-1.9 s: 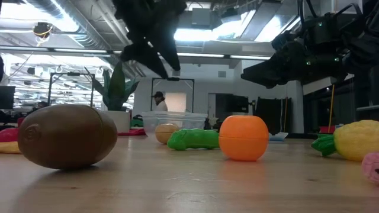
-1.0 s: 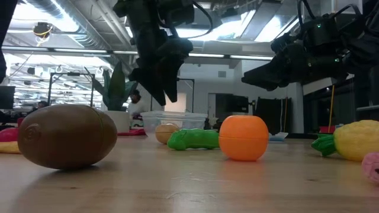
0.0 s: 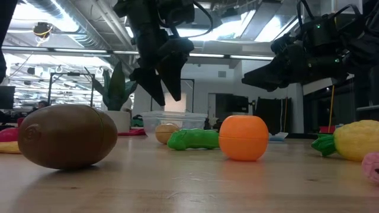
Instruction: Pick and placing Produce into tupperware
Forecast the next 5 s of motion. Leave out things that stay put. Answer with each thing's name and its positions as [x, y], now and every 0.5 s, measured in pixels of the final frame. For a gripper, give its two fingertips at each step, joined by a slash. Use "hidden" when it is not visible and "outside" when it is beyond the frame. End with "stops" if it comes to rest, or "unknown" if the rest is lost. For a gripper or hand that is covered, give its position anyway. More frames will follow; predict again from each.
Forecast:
small tan toy potato: [168, 134] [168, 134] [168, 134] [167, 134] [165, 134] [164, 134] [164, 134] [166, 127] [171, 95] [159, 76] [152, 54]
robot's left gripper: [163, 105]/[177, 101] [162, 111]/[178, 106] [162, 123]/[179, 119] [162, 125]/[179, 123] [156, 142]/[172, 143] [156, 142]/[172, 144] [159, 142]/[170, 144] [160, 138]/[169, 140] [168, 102]/[174, 102] [160, 84]/[165, 81] [160, 62]/[160, 54]

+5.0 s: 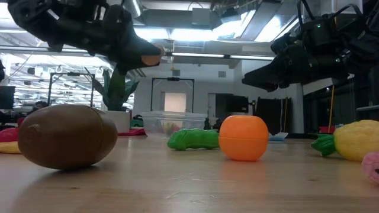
small tan toy potato: [152, 54] [154, 47] [154, 48] [151, 59] [148, 67] [149, 74] [153, 85] [164, 95] [163, 99] [163, 106] [162, 121]
robot's left gripper: [160, 62]/[160, 54] [163, 46]/[160, 37] [163, 55]/[163, 48] [156, 68]/[160, 64] [151, 80]/[156, 78] [152, 79]/[157, 77] [157, 92]/[162, 90] [167, 100]/[173, 101] [162, 104]/[168, 105] [160, 113]/[166, 114] [159, 121]/[164, 123]
robot's right gripper: [244, 77]/[241, 82] [244, 77]/[241, 82] [244, 77]/[241, 82] [241, 79]/[242, 83] [241, 80]/[242, 84] [241, 82]/[242, 86] [241, 82]/[242, 85] [242, 84]/[243, 87] [242, 87]/[243, 90] stops

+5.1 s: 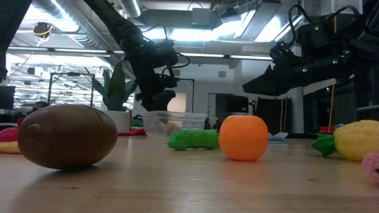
small tan toy potato: [162, 124] [155, 129] stops
robot's left gripper: [160, 121]/[166, 123] [163, 119]/[169, 121] [171, 87]/[176, 87] [160, 63]/[161, 60] [144, 60]/[140, 53] [143, 65]/[139, 60] stops
robot's right gripper: [242, 88]/[244, 91] [242, 88]/[244, 91] [242, 88]/[244, 91] [242, 87]/[243, 90] [242, 73]/[239, 79] [240, 64]/[237, 71] [233, 64]/[226, 71] [250, 83]/[242, 89] [258, 92]/[252, 98] [257, 112]/[250, 117] [255, 131]/[249, 134]

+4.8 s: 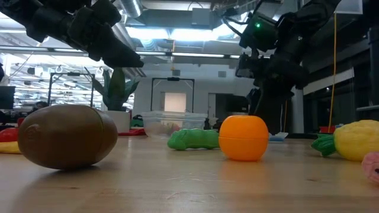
red-orange toy produce piece: hidden hidden hidden hidden hidden [236, 114] [232, 101] [226, 85] [220, 68] [211, 60] [196, 60]
robot's left gripper: [143, 65]/[139, 60] [143, 65]/[139, 59] [143, 65]/[139, 59] [143, 65]/[139, 59] [143, 65]/[139, 60] [143, 65]/[139, 59] [146, 60]/[143, 54] [149, 53]/[148, 42] [149, 57]/[150, 43] [150, 59]/[153, 47] [164, 61]/[166, 48]
robot's right gripper: [254, 122]/[248, 126] [252, 143]/[245, 144] [249, 144]/[243, 145] [251, 146]/[244, 146] [248, 149]/[243, 149] [241, 138]/[238, 140] [228, 72]/[224, 80] [219, 57]/[216, 64] [216, 66]/[214, 68] [204, 64]/[203, 64] [192, 62]/[192, 61]

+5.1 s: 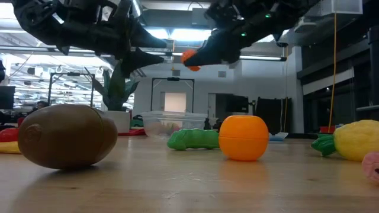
red-orange toy produce piece: [192, 60] [171, 60] [170, 59] [169, 57] [169, 56] [169, 56] [169, 56] [168, 55] [166, 54] [165, 53] [165, 51]
robot's left gripper: [164, 59]/[166, 47] [163, 63]/[166, 50] [163, 65]/[167, 53] [166, 62]/[169, 49] [175, 64]/[179, 52] [175, 63]/[179, 52] [176, 63]/[178, 54] [173, 57]/[175, 49] [169, 62]/[171, 55] [170, 58]/[171, 54] [172, 54]/[172, 50]
robot's right gripper: [186, 64]/[186, 63] [167, 66]/[168, 60] [165, 64]/[166, 57] [162, 58]/[164, 51] [165, 61]/[166, 54] [165, 62]/[167, 55] [166, 65]/[168, 57] [170, 65]/[173, 57] [190, 59]/[195, 58] [219, 48]/[215, 56] [237, 52]/[230, 60]

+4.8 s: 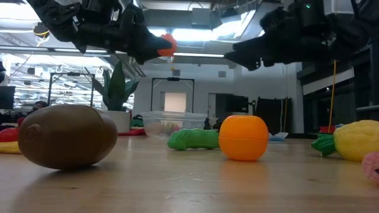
red-orange toy produce piece: [166, 46] [164, 60] [163, 69] [167, 72] [178, 75] [174, 78] [172, 87] [174, 103] [177, 110] [181, 110] [184, 109]
robot's left gripper: [172, 51]/[172, 47] [169, 66]/[172, 64] [166, 73]/[171, 71] [166, 78]/[170, 76] [180, 79]/[184, 78] [175, 86]/[179, 84] [172, 88]/[176, 87] [174, 112]/[178, 111] [178, 113]/[182, 112] [179, 116]/[183, 115] [186, 114]/[190, 113]
robot's right gripper: [233, 48]/[225, 57] [232, 59]/[231, 66] [232, 60]/[231, 66] [232, 61]/[231, 67] [233, 66]/[232, 71] [233, 69]/[232, 74] stops

